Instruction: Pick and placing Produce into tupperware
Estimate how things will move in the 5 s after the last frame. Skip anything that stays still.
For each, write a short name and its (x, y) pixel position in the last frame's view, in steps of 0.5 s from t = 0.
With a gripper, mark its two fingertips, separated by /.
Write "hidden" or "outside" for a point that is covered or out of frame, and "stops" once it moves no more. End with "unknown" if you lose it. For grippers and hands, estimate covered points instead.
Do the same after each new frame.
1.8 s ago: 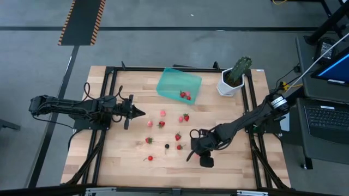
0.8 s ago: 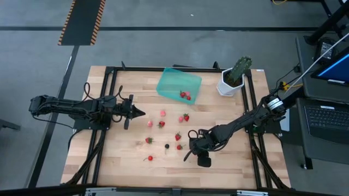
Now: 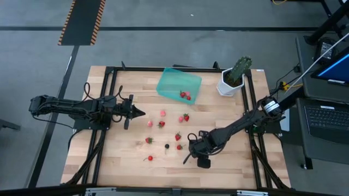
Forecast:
pink strawberry: hidden hidden hidden hidden hidden hidden hidden hidden (198, 136) (203, 130) (203, 116)
robot's right gripper: (199, 155)/(199, 150) (199, 157)/(199, 152) (197, 158)/(198, 153) (197, 157)/(197, 152) (197, 157)/(197, 153) (197, 156)/(197, 153) (195, 153)/(195, 151) (194, 145)/(194, 143) (197, 138)/(197, 136) (201, 133)/(201, 130) (201, 121)/(201, 119)

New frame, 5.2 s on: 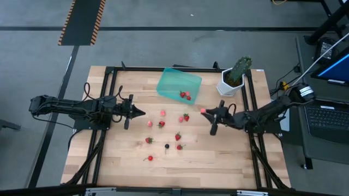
pink strawberry: (203, 111) (199, 103) (195, 92) (192, 89) (189, 85) hidden hidden (184, 84) (183, 84) (181, 84) (180, 84)
robot's right gripper: (201, 112)/(201, 110) (197, 104)/(198, 103) (192, 94)/(194, 92) (190, 87)/(191, 85) (189, 88)/(189, 86) (189, 91)/(189, 89) (189, 91)/(190, 88) (188, 91)/(190, 88) (188, 91)/(190, 88) (189, 92)/(191, 89) (189, 97)/(193, 91)

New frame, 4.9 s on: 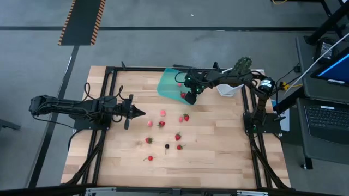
robot's right gripper: (189, 96)/(192, 91) (188, 93)/(192, 88) (183, 98)/(186, 92) (188, 111)/(190, 103) (193, 123)/(193, 115) (194, 125)/(194, 117) (193, 124)/(193, 116) (190, 121)/(192, 114) (184, 119)/(187, 111) (185, 121)/(188, 114) (185, 121)/(188, 114)

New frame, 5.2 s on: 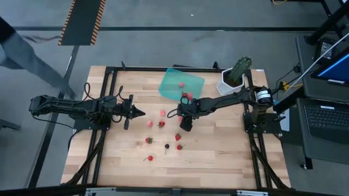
robot's right gripper: (185, 120)/(188, 113) (184, 122)/(188, 115) (186, 122)/(189, 115) (187, 120)/(189, 115) (187, 119)/(189, 115) (186, 118)/(188, 115) (186, 115)/(188, 111) (193, 114)/(194, 110) stops

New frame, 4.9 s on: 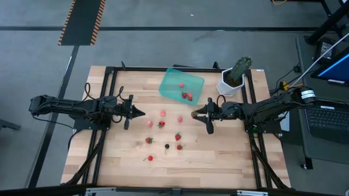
red strawberry: (194, 114) (193, 105) (192, 96) (191, 88) hidden hidden hidden hidden hidden hidden (190, 91)
robot's right gripper: (193, 117)/(193, 113) (194, 106)/(196, 103) (192, 99)/(194, 96) (192, 91)/(195, 88) (192, 92)/(194, 89) (189, 91)/(191, 88) (189, 92)/(191, 89) (188, 93)/(192, 88) (188, 92)/(192, 88) (185, 95)/(188, 89) (190, 107)/(191, 101)

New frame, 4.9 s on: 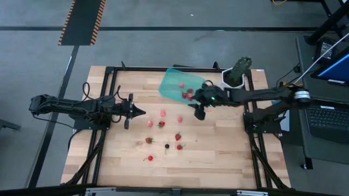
robot's right gripper: (188, 105)/(190, 99) (193, 117)/(193, 110) (195, 120)/(195, 113) (195, 122)/(195, 116) (195, 125)/(195, 119) (187, 125)/(188, 118) (183, 125)/(182, 119) (181, 122)/(181, 116) (180, 123)/(180, 117) stops

